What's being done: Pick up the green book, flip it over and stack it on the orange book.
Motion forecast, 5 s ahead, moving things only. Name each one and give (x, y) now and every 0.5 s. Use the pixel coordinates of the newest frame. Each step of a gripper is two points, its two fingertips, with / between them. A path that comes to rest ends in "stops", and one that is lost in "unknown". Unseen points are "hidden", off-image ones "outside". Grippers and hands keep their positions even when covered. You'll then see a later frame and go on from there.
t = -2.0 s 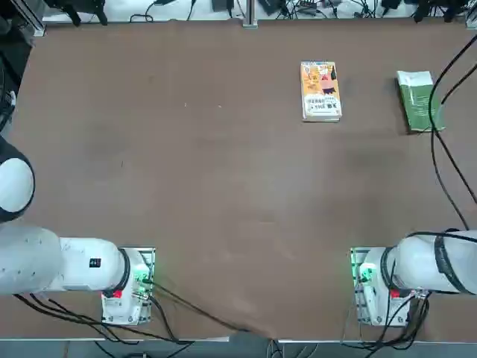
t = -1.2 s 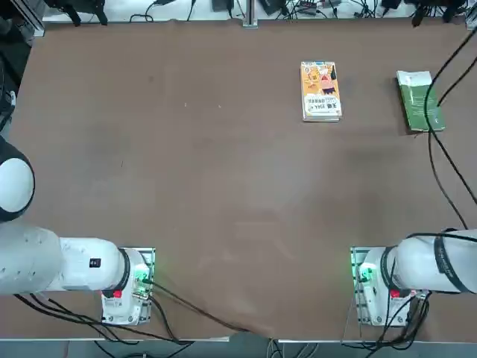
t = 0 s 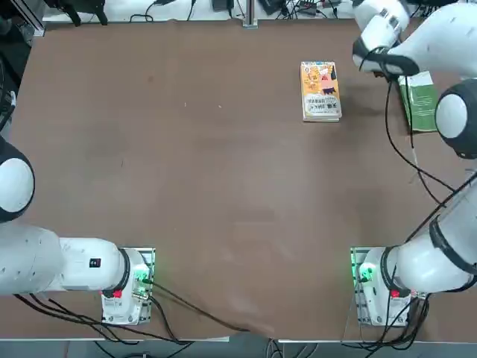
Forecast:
green book: (420, 101) (420, 101) (420, 101) (420, 101) (420, 101) (420, 101) (420, 101) (422, 99) hidden hidden (420, 58)
right gripper: (391, 84)/(402, 69) (396, 94)/(403, 79) (399, 98)/(405, 84) (403, 98)/(408, 86) (406, 97)/(410, 89) (408, 96)/(410, 92) (409, 95)/(411, 92) (411, 92)/(413, 89) (430, 72)/(431, 70) (443, 54)/(445, 51) (414, 46)/(417, 46)

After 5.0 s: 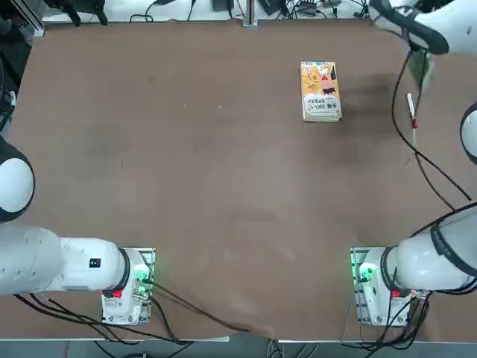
green book: (420, 58) (359, 58) (328, 58) (299, 62) (294, 64) (296, 72) (301, 79) (306, 81) (311, 82) (315, 83) (320, 84)
right gripper: (414, 46)/(417, 46) (360, 40)/(362, 41) (328, 42)/(331, 43) (303, 45)/(306, 47) (300, 47)/(303, 49) (300, 56)/(303, 58) (305, 63)/(308, 66) (310, 68)/(313, 70) (316, 71)/(319, 73) (322, 73)/(325, 76) (329, 75)/(332, 78)

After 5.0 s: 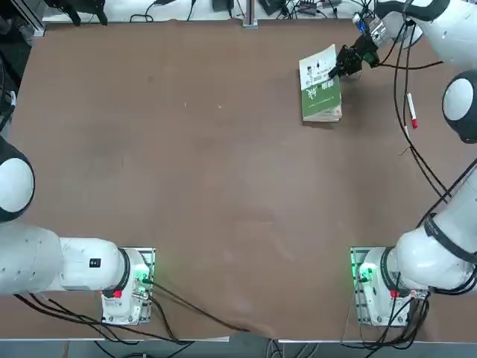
right gripper: (329, 75)/(332, 78) (328, 80)/(330, 83) (329, 82)/(332, 85) (330, 84)/(332, 88) (331, 83)/(341, 91) (336, 77)/(348, 84) (346, 56)/(361, 58) (365, 30)/(383, 28) (390, 13)/(412, 11) (419, 7)/(447, 7) (408, 17)/(437, 15)

